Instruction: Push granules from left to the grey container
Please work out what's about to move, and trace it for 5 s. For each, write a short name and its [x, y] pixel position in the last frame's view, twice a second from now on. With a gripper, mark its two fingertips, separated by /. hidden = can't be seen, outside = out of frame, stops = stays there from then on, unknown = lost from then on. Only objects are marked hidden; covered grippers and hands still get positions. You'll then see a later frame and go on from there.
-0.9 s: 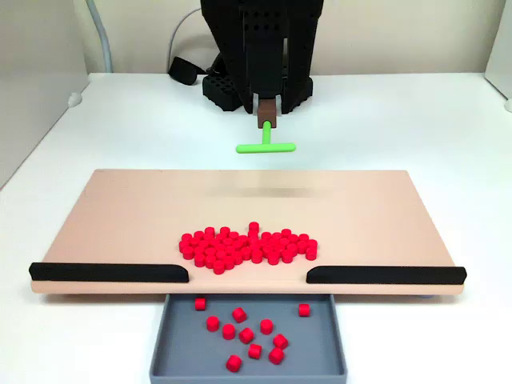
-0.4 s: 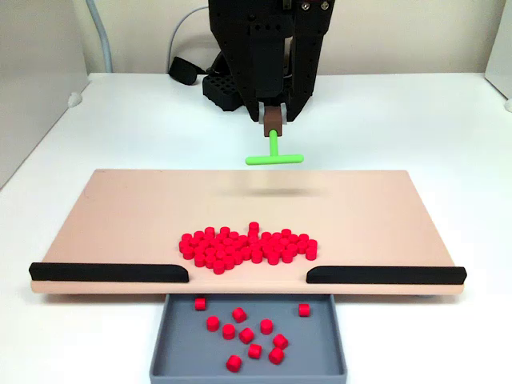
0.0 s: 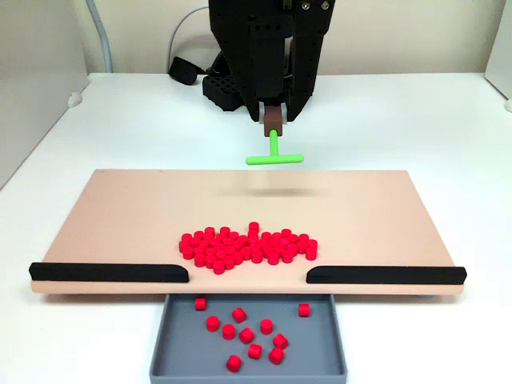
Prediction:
green T-shaped pusher with brown handle: [274, 138] [274, 138] [274, 138] [286, 137] [299, 136] [317, 131] [348, 153] [385, 179] [390, 218] [384, 236] [369, 240]
gripper: [263, 115]/[273, 115] [263, 115]/[273, 115] [263, 115]/[273, 115] [264, 115]/[273, 115] [279, 113]/[288, 113] [328, 98]/[337, 99] [368, 122]/[374, 126] [424, 160]/[429, 165] [431, 194]/[436, 200] [427, 221]/[431, 227] [409, 225]/[412, 231]

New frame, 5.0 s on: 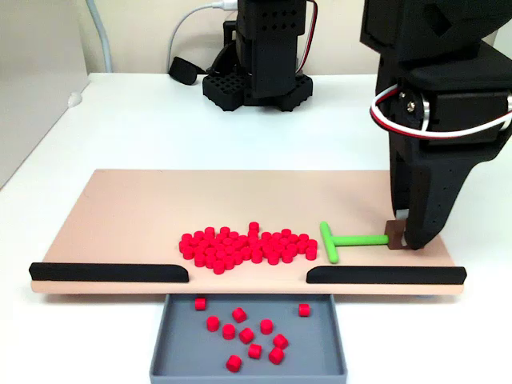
green T-shaped pusher with brown handle: [369, 240] [353, 243] [335, 238] [317, 246] [305, 255] [294, 265] [301, 242] [299, 168] [266, 111] [269, 116] [267, 119]
pile of red granules: [246, 247] [243, 247] [239, 247] [235, 249] [231, 249] [228, 248] stops
gripper: [409, 225]/[412, 231] [391, 228]/[394, 234] [374, 221]/[377, 228] [349, 226]/[354, 232] [340, 227]/[347, 233] [325, 230]/[333, 235] [318, 240]/[327, 244] [324, 136]/[335, 138] [259, 88]/[268, 88] [257, 94]/[267, 93] [255, 98]/[264, 98]

